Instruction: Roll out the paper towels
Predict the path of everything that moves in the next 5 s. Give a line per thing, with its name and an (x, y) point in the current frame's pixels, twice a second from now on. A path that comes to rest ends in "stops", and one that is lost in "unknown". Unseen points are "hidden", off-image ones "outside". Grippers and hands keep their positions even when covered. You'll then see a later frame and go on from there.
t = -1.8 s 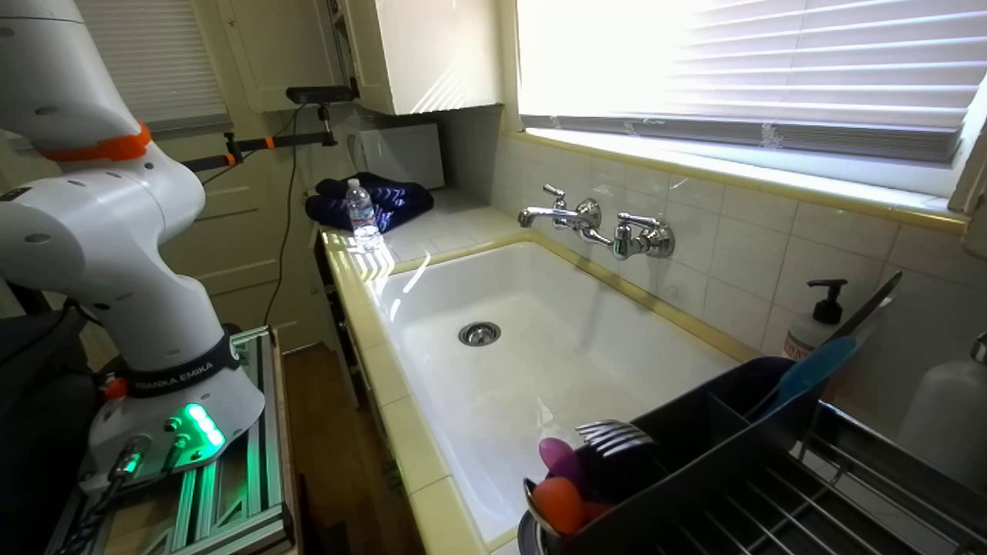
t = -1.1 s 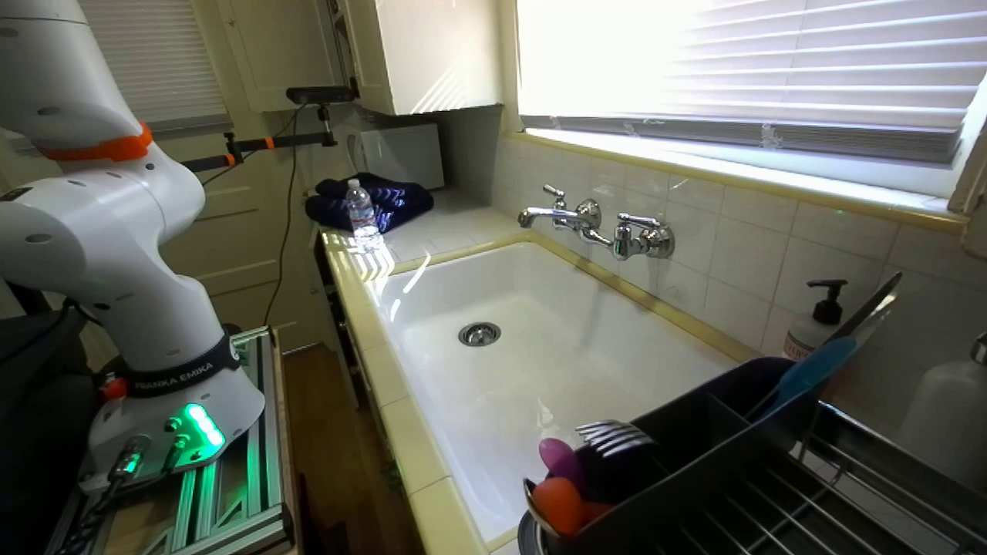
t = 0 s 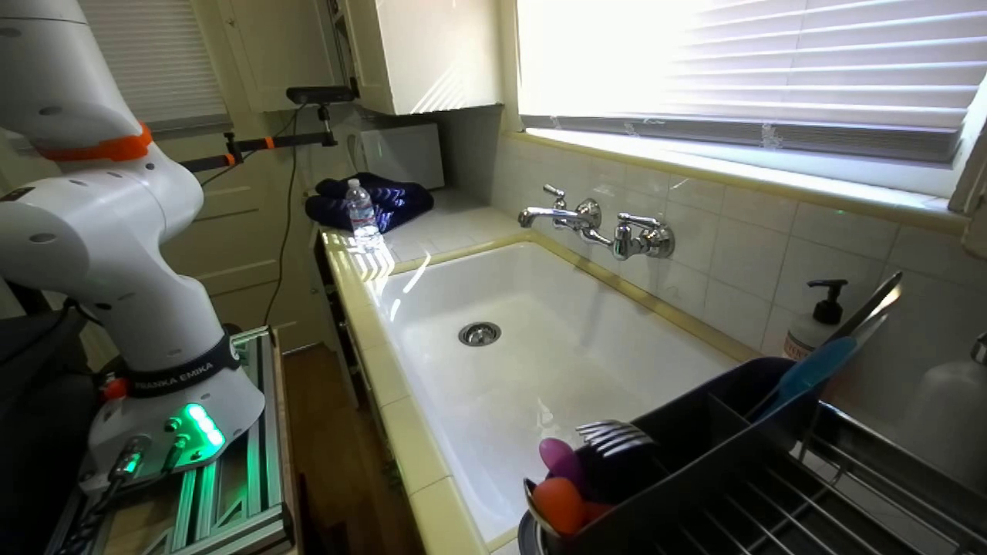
white paper towel: hidden (802, 18) (807, 17) (807, 17) (808, 17) (808, 18) (800, 39) (787, 67) (783, 77) stops

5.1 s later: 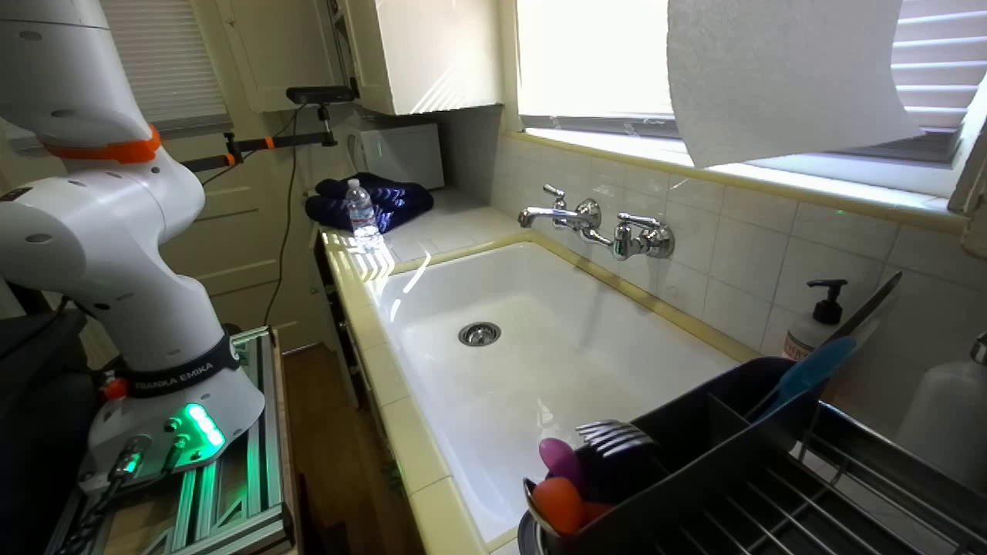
white paper towel: (785, 76) (778, 80) (783, 94) (788, 111) (783, 124) (786, 143) (782, 143) (778, 143) (777, 144) (781, 148) (785, 151)

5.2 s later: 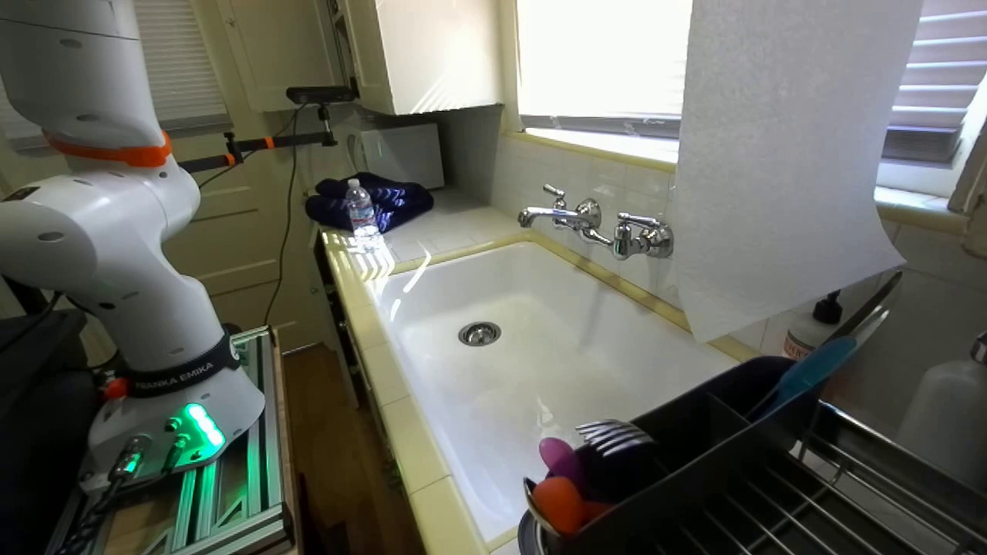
white paper towel: (787, 153) (791, 155) (791, 168) (785, 184) (768, 191) (756, 194) (754, 195) (756, 195) (752, 196) stops

